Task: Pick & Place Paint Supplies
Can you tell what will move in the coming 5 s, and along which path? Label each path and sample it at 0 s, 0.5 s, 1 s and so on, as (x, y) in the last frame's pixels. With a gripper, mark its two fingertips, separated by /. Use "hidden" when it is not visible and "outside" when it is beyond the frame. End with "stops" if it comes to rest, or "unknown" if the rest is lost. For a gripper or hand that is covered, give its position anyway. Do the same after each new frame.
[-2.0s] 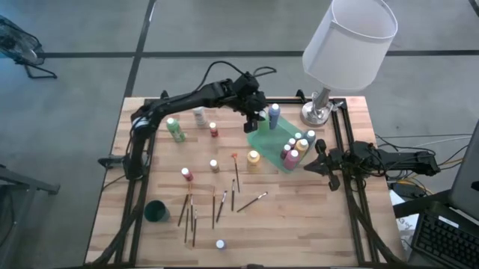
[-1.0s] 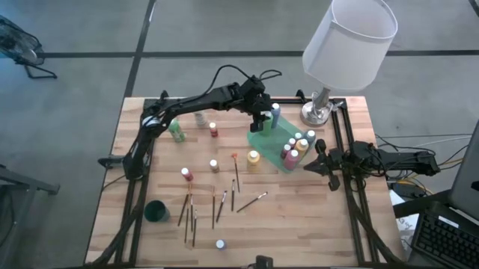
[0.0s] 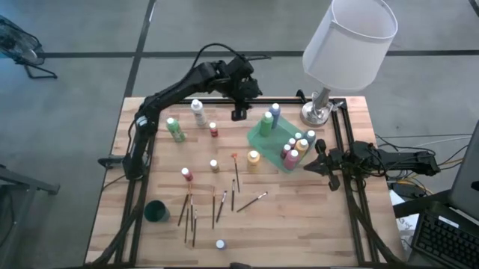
robot's left gripper: (250, 99)/(250, 107) (227, 97)/(228, 105) (200, 97)/(204, 104) (189, 103)/(193, 109) (191, 104)/(194, 109) (185, 111)/(188, 115) (186, 106)/(192, 112) (190, 103)/(197, 109) (194, 99)/(200, 105) stops

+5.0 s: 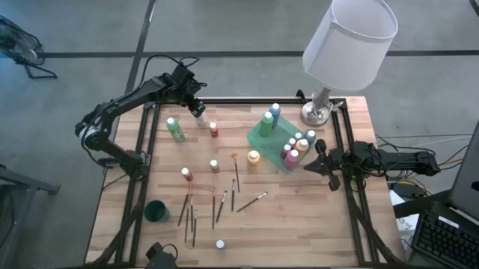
white paint bottle: (199, 113) (199, 113) (216, 100) (232, 103) (244, 113) (252, 121) (256, 124) (257, 127) (258, 129) stops
robot's left gripper: (196, 101)/(200, 105) (196, 101)/(200, 105) (208, 84)/(211, 88) (228, 89)/(229, 95) (243, 101)/(243, 108) (251, 110)/(251, 116) (256, 113)/(256, 119) (259, 118)/(258, 123) (259, 120)/(259, 125) (259, 117)/(259, 126) (256, 111)/(256, 121)

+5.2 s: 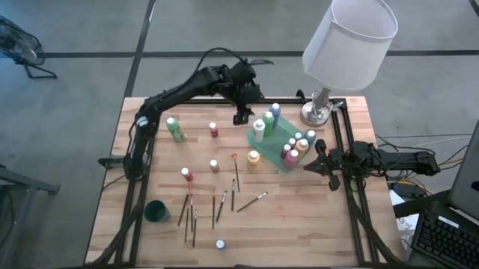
robot's left gripper: (253, 102)/(253, 112) (235, 82)/(237, 94) (209, 84)/(212, 95) (198, 109)/(199, 120) (208, 124)/(209, 134) (212, 120)/(214, 130) (211, 118)/(212, 126) (213, 118)/(213, 127) (214, 120)/(214, 128) (214, 123)/(214, 130) (214, 125)/(214, 130)

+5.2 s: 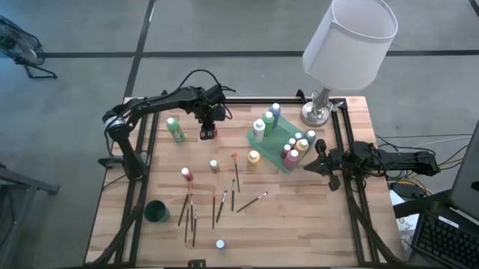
small red paint bottle: (213, 130) (220, 119) (251, 96) (272, 101) (278, 114) (269, 115) (256, 112) (239, 116) (231, 138) (227, 150) (220, 139)
robot's left gripper: (213, 123)/(214, 129) (220, 111)/(220, 117) (245, 85)/(245, 92) (267, 95)/(267, 102) (276, 110)/(275, 117) (266, 113)/(265, 119) (249, 103)/(249, 110) (229, 102)/(230, 109) (229, 132)/(229, 138) (227, 148)/(225, 154) (220, 129)/(219, 135)
robot's right gripper: (303, 169)/(303, 168) (303, 169)/(303, 168) (303, 169)/(303, 168) (303, 169)/(303, 168) (303, 169)/(303, 168) (303, 169)/(303, 168) (302, 161)/(302, 161) (308, 145)/(308, 145) (354, 130)/(354, 130) (317, 118)/(317, 118) (280, 117)/(280, 116)

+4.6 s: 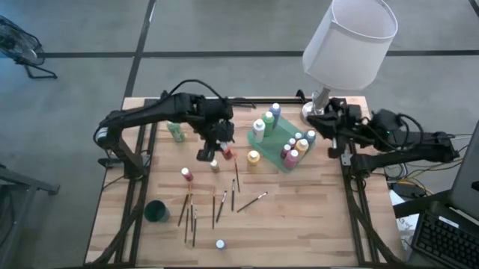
small red paint bottle: (225, 151) (219, 136) (232, 137) (244, 137) (253, 139) (254, 139) (254, 137) (253, 135) (253, 134) (260, 131) (267, 125)
robot's left gripper: (225, 143)/(223, 149) (219, 130)/(219, 135) (233, 141)/(232, 147) (243, 131)/(242, 138) (251, 132)/(250, 139) (253, 133)/(252, 139) (252, 133)/(251, 139) (253, 133)/(252, 139) (253, 133)/(252, 140) (248, 122)/(247, 131) (259, 123)/(257, 131)
robot's right gripper: (306, 117)/(306, 117) (279, 119)/(279, 119) (282, 124)/(282, 123) (269, 134)/(269, 134) (272, 144)/(272, 143) (260, 147)/(263, 138) (251, 146)/(256, 133) (250, 138)/(254, 128) (251, 136)/(254, 130) (256, 132)/(258, 127) (264, 127)/(267, 122)

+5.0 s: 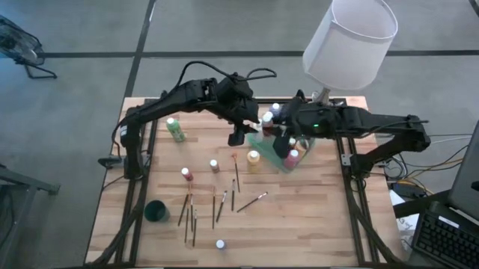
small red paint bottle: (267, 125) (283, 118) (278, 119) (276, 118) (274, 117) (270, 120) (266, 123) stops
robot's left gripper: (259, 123)/(257, 131) (275, 118)/(273, 131) (279, 114)/(277, 130) (279, 117)/(277, 131) (279, 119)/(278, 128) (271, 124)/(270, 132) (265, 126)/(263, 134) stops
robot's right gripper: (264, 127)/(267, 122) (280, 120)/(283, 114) (274, 120)/(277, 114) (272, 120)/(275, 114) (272, 120)/(275, 113) (279, 128)/(283, 117) (274, 129)/(281, 115) (266, 127)/(271, 117) (265, 123)/(269, 117) stops

